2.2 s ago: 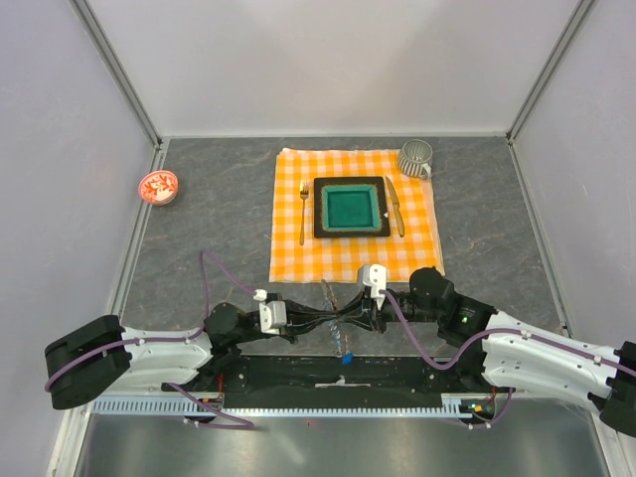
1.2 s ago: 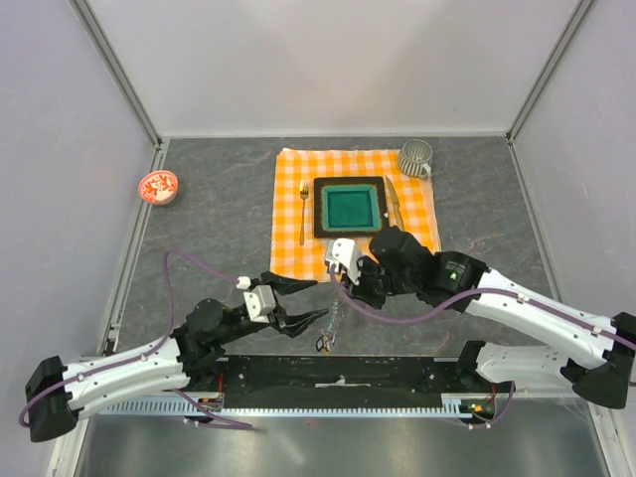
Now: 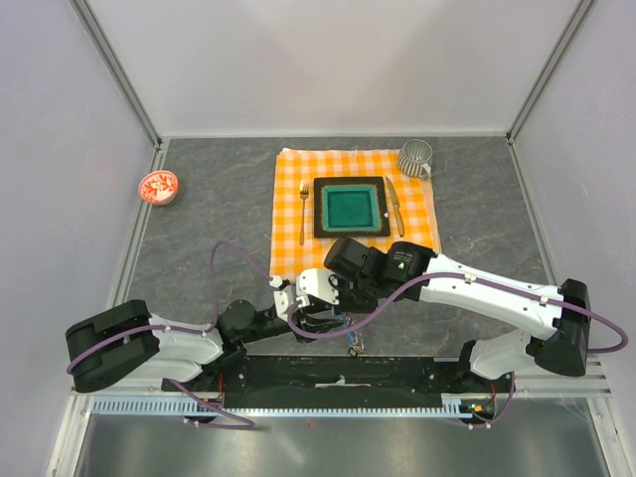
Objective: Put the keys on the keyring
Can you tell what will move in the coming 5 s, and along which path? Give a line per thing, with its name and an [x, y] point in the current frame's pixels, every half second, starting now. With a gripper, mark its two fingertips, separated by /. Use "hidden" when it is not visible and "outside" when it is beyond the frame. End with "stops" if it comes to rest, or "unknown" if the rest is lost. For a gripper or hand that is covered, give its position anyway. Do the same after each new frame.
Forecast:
robot's left gripper: [340, 306]/[343, 320] [340, 307]/[343, 317] [344, 301]/[347, 311] [351, 303]/[352, 309] [354, 305]/[354, 305] [356, 304]/[356, 304] [358, 302]/[358, 302] [349, 303]/[349, 303] stops
robot's right gripper: [351, 305]/[351, 305] [355, 302]/[355, 302] [356, 303]/[356, 303] [357, 303]/[357, 303] [357, 303]/[357, 303] [358, 303]/[358, 303] [361, 302]/[361, 302] [359, 301]/[365, 286] [354, 309]/[362, 297] [351, 308]/[359, 295] [348, 308]/[355, 297]

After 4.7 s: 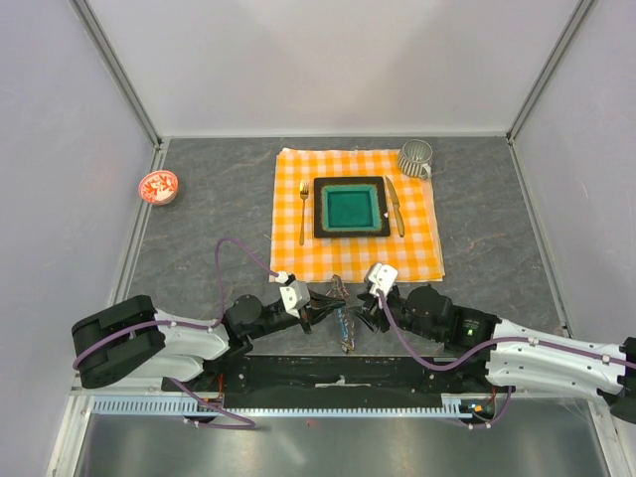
large metal keyring with blue grip and keys: [343, 312] [341, 312] [340, 314] [340, 316] [338, 318] [337, 320] [337, 322] [336, 324] [336, 325] [340, 326] [341, 324]
robot's left gripper: [345, 301]/[345, 301] [345, 301]/[345, 301] [345, 301]/[345, 301] [346, 302]/[346, 302] [348, 302]/[348, 302] [352, 298]/[352, 298] [341, 306]/[341, 306] [341, 310]/[341, 310] [341, 313]/[341, 313] [341, 313]/[341, 313] [335, 293]/[338, 306]
robot's right gripper: [349, 308]/[357, 296] [351, 306]/[353, 302] [348, 308]/[348, 308] [346, 311]/[346, 311] [344, 311]/[344, 311] [345, 307]/[345, 307] [354, 305]/[360, 294] [345, 317]/[349, 304] [341, 318]/[344, 306] [342, 313]/[342, 313] [348, 306]/[348, 306]

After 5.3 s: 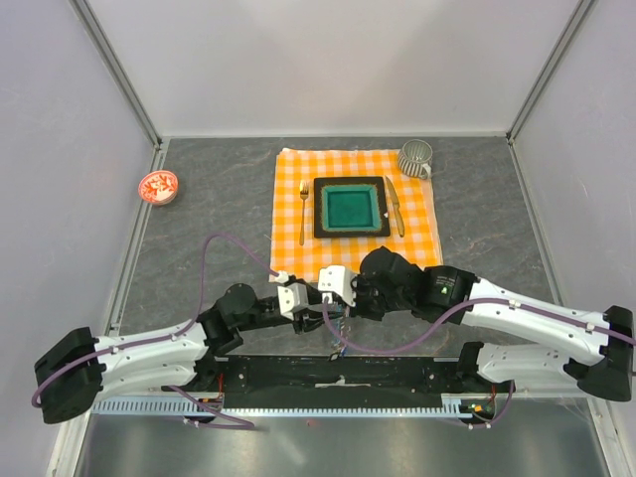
large metal keyring with blue grip and keys: [341, 321] [346, 322] [347, 322] [346, 322] [345, 322] [341, 320] [328, 315] [334, 313] [338, 311] [341, 315] [338, 309]
robot's left gripper: [341, 300]/[343, 312] [346, 303]/[347, 313] [348, 306]/[348, 309] [350, 304]/[351, 309] [348, 306]/[348, 307] [343, 308]/[343, 308] [339, 306]/[339, 306] [339, 303]/[339, 303] [340, 302]/[340, 302] [342, 300]/[342, 300] [344, 299]/[344, 299]
robot's right gripper: [347, 305]/[347, 305] [349, 308]/[349, 308] [352, 309]/[352, 309] [353, 308]/[353, 308] [351, 306]/[351, 306] [348, 307]/[349, 295] [355, 307]/[361, 295] [349, 306]/[356, 294] stops

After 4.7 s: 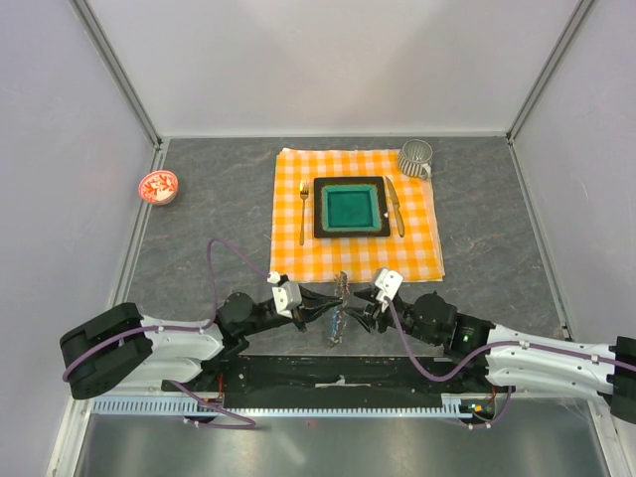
large metal keyring with blue grip and keys: [339, 309] [337, 308] [336, 307] [339, 311] [341, 314] [340, 316] [340, 322] [339, 319] [340, 316] stops
robot's left gripper: [342, 299]/[342, 299] [345, 299]/[345, 299] [348, 299]/[348, 299] [346, 297]/[346, 297] [339, 301]/[339, 301] [339, 304]/[339, 304] [339, 308]/[339, 308] [340, 309]/[340, 309] [332, 288]/[335, 300] [343, 294]/[345, 304] [346, 297]/[347, 302]
robot's right gripper: [345, 307]/[353, 293] [347, 305]/[348, 303] [342, 307]/[342, 307] [344, 308]/[347, 300] [352, 298]/[357, 286] [345, 308]/[348, 296] [343, 311]/[345, 300] [342, 307]/[342, 307] [347, 302]/[347, 302] stops

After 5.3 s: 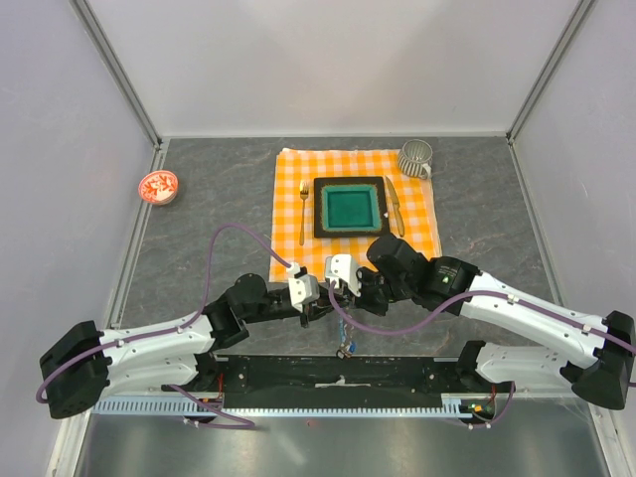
large metal keyring with blue grip and keys: [346, 319] [347, 317] [343, 311] [334, 313] [337, 315] [341, 311] [343, 302] [342, 299] [341, 301] stops
robot's left gripper: [347, 300]/[347, 302] [348, 302]/[348, 302] [340, 300]/[340, 300] [341, 296]/[341, 296] [344, 300]/[344, 300] [345, 299]/[345, 299] [350, 291]/[350, 291] stops
robot's right gripper: [349, 305]/[349, 305] [350, 303]/[350, 301] [353, 304]/[358, 292] [339, 311]/[345, 297] [337, 311]/[344, 298] [345, 305]/[353, 293] [351, 298]/[361, 284] [357, 298]/[369, 282] [352, 302]/[363, 285] [345, 303]/[355, 285] [348, 294]/[349, 292]

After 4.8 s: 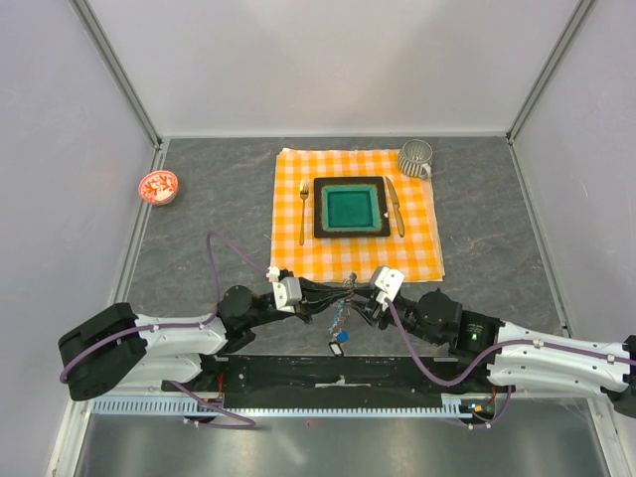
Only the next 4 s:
large metal keyring with blue grip and keys: [343, 308] [340, 304] [329, 309] [322, 310] [278, 285] [247, 270] [231, 266] [224, 266] [219, 266]
robot's left gripper: [350, 291]/[350, 291] [351, 292]/[351, 292] [351, 292]/[351, 292] [330, 291]/[330, 291] [277, 267]/[277, 267] [226, 253]/[226, 253] [194, 250]/[196, 249] [174, 201]/[204, 187] [168, 233]/[206, 234]
robot's right gripper: [346, 299]/[351, 289] [347, 294]/[347, 294] [343, 299]/[343, 299] [361, 292]/[373, 279] [363, 288]/[386, 270] [352, 290]/[376, 270] [352, 292]/[375, 271] [357, 257]/[386, 244] [442, 207]/[473, 219]

